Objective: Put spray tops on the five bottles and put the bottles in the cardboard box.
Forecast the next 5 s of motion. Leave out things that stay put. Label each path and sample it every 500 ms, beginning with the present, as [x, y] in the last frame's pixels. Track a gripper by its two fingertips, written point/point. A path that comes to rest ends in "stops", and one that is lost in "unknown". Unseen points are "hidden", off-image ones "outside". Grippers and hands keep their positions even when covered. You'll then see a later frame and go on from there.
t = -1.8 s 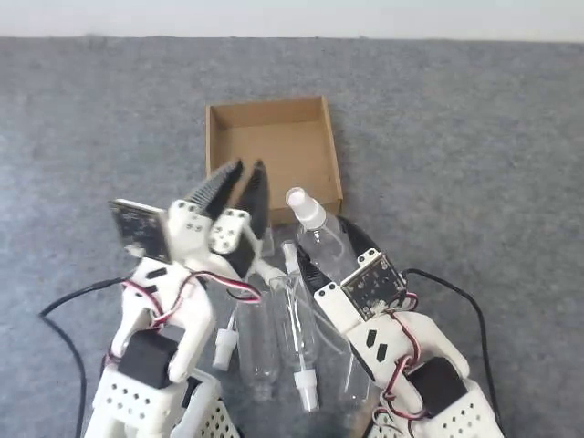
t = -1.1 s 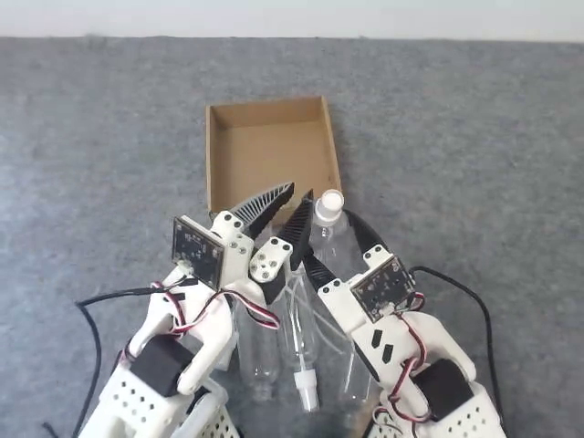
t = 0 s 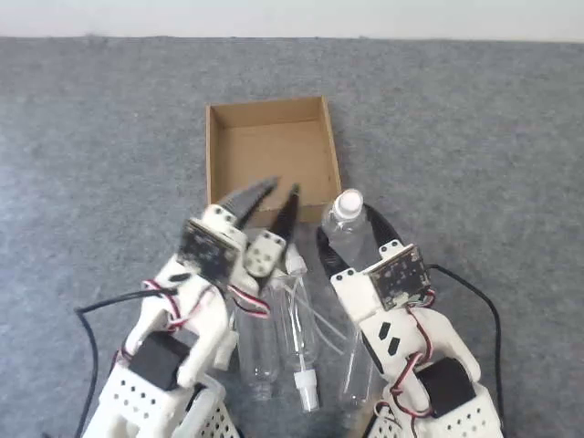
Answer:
clear bottle with white spray top: [349, 237] [349, 237] [348, 238] [348, 238] [348, 238] [348, 238] [348, 238] [348, 238] [359, 233] [369, 217] [364, 189]
left gripper: [278, 178]/[297, 184] [198, 180]/[216, 183] [190, 204]/[208, 206] [182, 227]/[201, 228] [175, 246]/[194, 245] stops
right gripper: [318, 227]/[364, 203] [320, 230]/[364, 208] [320, 231]/[363, 209] [320, 232]/[363, 210] [320, 233]/[362, 211] [320, 233]/[362, 211] [320, 233]/[362, 211] [320, 233]/[362, 211] [328, 225]/[373, 204] [335, 208]/[385, 186] [329, 184]/[381, 160]

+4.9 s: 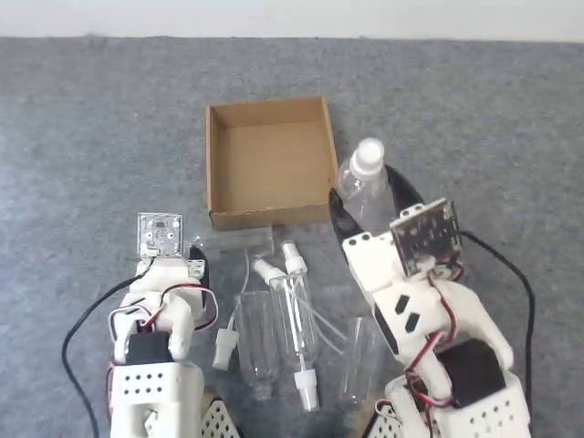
clear bottle with white spray top: [368, 194] [349, 167] [332, 141] [319, 113] [304, 96] [292, 91] [284, 101] [261, 113] [240, 117] stops
right gripper: [331, 188]/[384, 164] [318, 166]/[367, 143] [304, 142]/[351, 121] [291, 115]/[338, 96] [280, 102]/[322, 87] [272, 97]/[311, 83] [263, 102]/[301, 89] [240, 111]/[276, 95] [219, 116]/[253, 98] [216, 119]/[251, 99] [217, 120]/[261, 97]

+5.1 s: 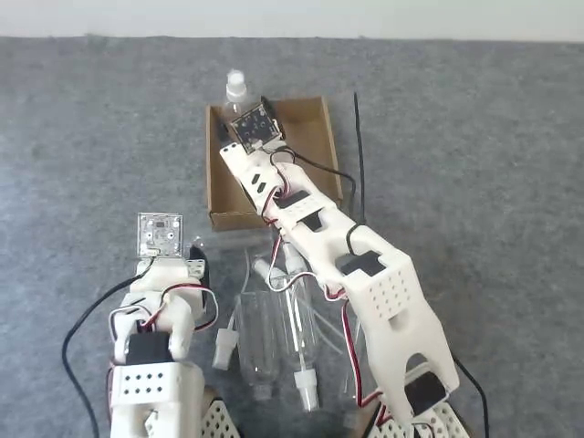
clear bottle without top: [360, 370] [360, 370] [360, 370] [360, 370] [360, 370] [360, 370] [360, 370] [361, 370] [362, 371] [364, 372] [367, 360]
right gripper: [217, 120]/[263, 96] [220, 128]/[264, 106] [229, 140]/[275, 114] [255, 159]/[304, 136] [287, 203]/[334, 180] [302, 239]/[350, 219] [318, 275]/[365, 257] [332, 307]/[378, 293] [336, 323]/[380, 314] [341, 340]/[381, 336] [348, 335]/[387, 336]

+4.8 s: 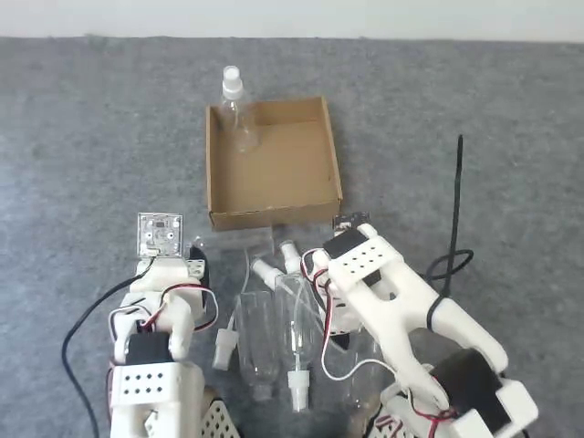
clear bottle without top: [365, 373] [371, 340] [377, 307] [386, 274] [398, 255] [409, 250] [415, 251] [416, 254] [416, 254] hidden hidden
right gripper: [343, 349]/[382, 349] [354, 314]/[394, 317] [366, 278]/[406, 286] [386, 245]/[417, 268] [405, 229]/[428, 262] [415, 225]/[436, 262] [418, 225]/[445, 258] [424, 232]/[460, 245] [421, 247]/[457, 238] [413, 263]/[437, 240] [405, 278]/[417, 241]

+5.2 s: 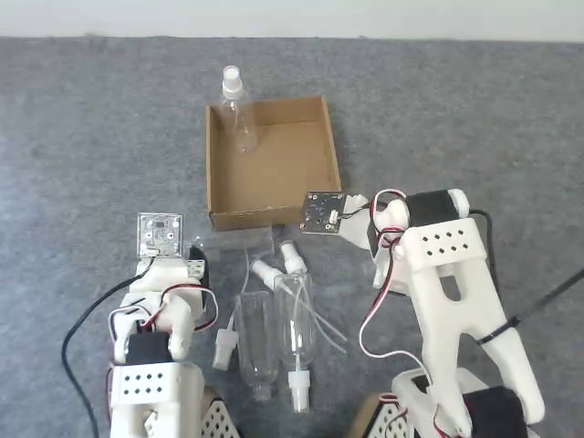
right gripper: [401, 285]/[409, 242] [398, 287]/[404, 244] [397, 284]/[404, 241] [397, 279]/[414, 241] [398, 273]/[424, 242] [398, 269]/[432, 242] [399, 272]/[431, 242] [400, 277]/[429, 243] [400, 278]/[428, 245] [401, 278]/[426, 246] [401, 277]/[425, 249]

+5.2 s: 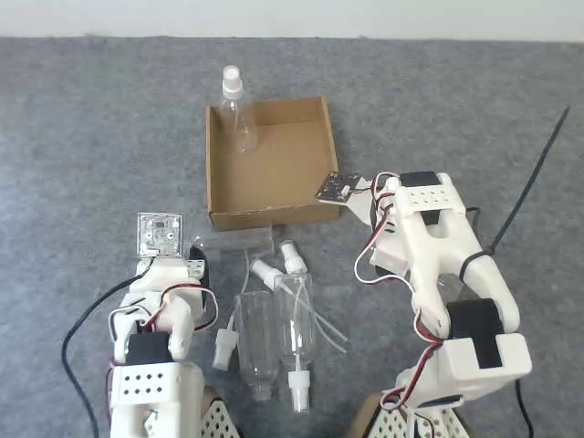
clear bottle without top: [427, 271] hidden hidden hidden hidden hidden [384, 245] stops
left gripper: [175, 246]/[194, 245] [175, 246]/[194, 245] [175, 246]/[194, 245] [175, 246]/[194, 245] [175, 246]/[194, 245] [175, 246]/[194, 245] [175, 246]/[194, 245] [175, 246]/[194, 245] [183, 246]/[203, 246] [164, 247]/[183, 246] [151, 253]/[170, 254]
right gripper: [401, 276]/[424, 250] [401, 272]/[427, 247] [400, 268]/[430, 245] [396, 262]/[430, 242] [375, 251]/[418, 236] [362, 239]/[408, 228] [355, 227]/[400, 219] [354, 224]/[396, 216] stops

